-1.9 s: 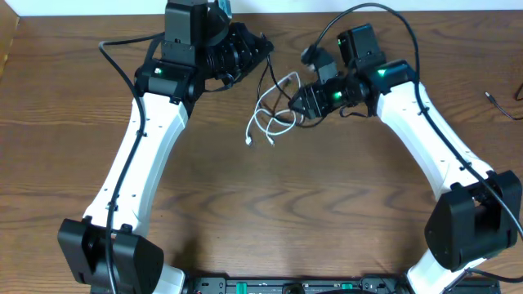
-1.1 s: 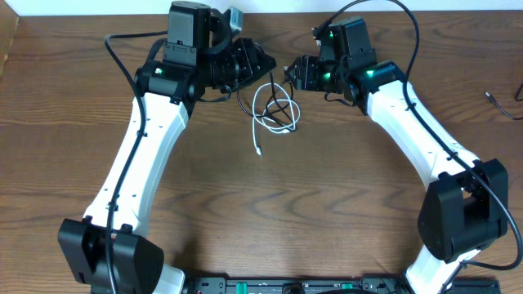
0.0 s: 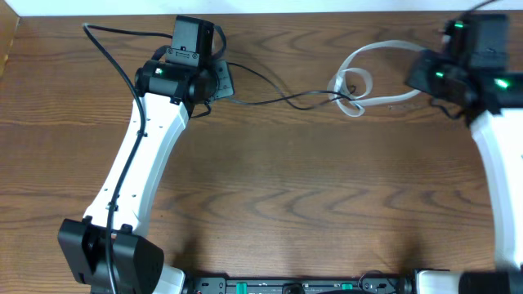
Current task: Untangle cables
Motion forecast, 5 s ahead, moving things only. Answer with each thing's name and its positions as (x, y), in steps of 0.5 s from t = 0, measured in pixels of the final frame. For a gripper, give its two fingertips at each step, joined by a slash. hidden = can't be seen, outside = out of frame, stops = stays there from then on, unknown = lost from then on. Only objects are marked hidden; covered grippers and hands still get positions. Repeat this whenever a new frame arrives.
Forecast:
white cable: (372, 80) (448, 142) (486, 137) hidden (517, 144) (517, 140) (517, 139) hidden hidden hidden (517, 139)
black cable: (279, 94) (229, 123) (225, 130) (227, 134) (244, 133) (268, 120) (277, 114) (315, 89) (362, 59) (429, 31) (460, 45)
robot's left gripper: (215, 82)/(216, 82) (175, 76)/(177, 76) (173, 76)/(174, 76) (182, 77)/(184, 77) (230, 77)/(232, 77) (275, 65)/(276, 65) (280, 56)/(281, 56) (280, 56)/(281, 55) (255, 83)/(268, 70) (246, 88)/(263, 81) (244, 94)/(261, 88)
robot's right gripper: (424, 73)/(424, 73) (496, 92)/(496, 92) outside outside outside (436, 58)/(460, 68) (310, 76)/(334, 68) (279, 89)/(280, 89) (317, 57)/(317, 57) outside outside

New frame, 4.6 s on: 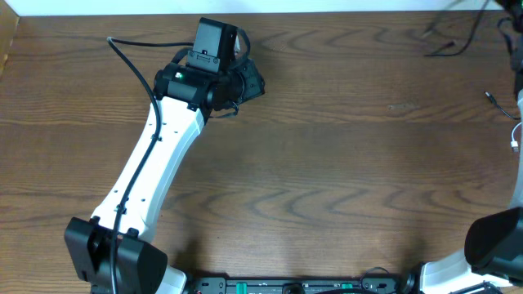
black cable: (458, 29) (461, 49) (464, 69) (463, 88) (458, 93) stops
robot's left gripper: (246, 88)/(263, 82) (244, 95)/(261, 88) (245, 93)/(261, 87) (235, 82)/(253, 79) (178, 72)/(218, 59) (178, 79)/(218, 66) stops
robot's right gripper: outside outside (519, 3)/outside outside (435, 63)/(480, 73) (398, 141)/(447, 139) (412, 106)/(467, 101) (418, 126)/(480, 117) (397, 157)/(448, 151) (387, 166)/(433, 161) (387, 166)/(433, 161)

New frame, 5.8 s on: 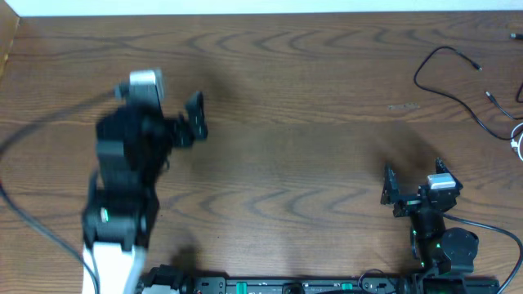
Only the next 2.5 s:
robot's left gripper: (154, 97)/(201, 96) (162, 152)/(207, 161) (164, 163)/(207, 170) stops

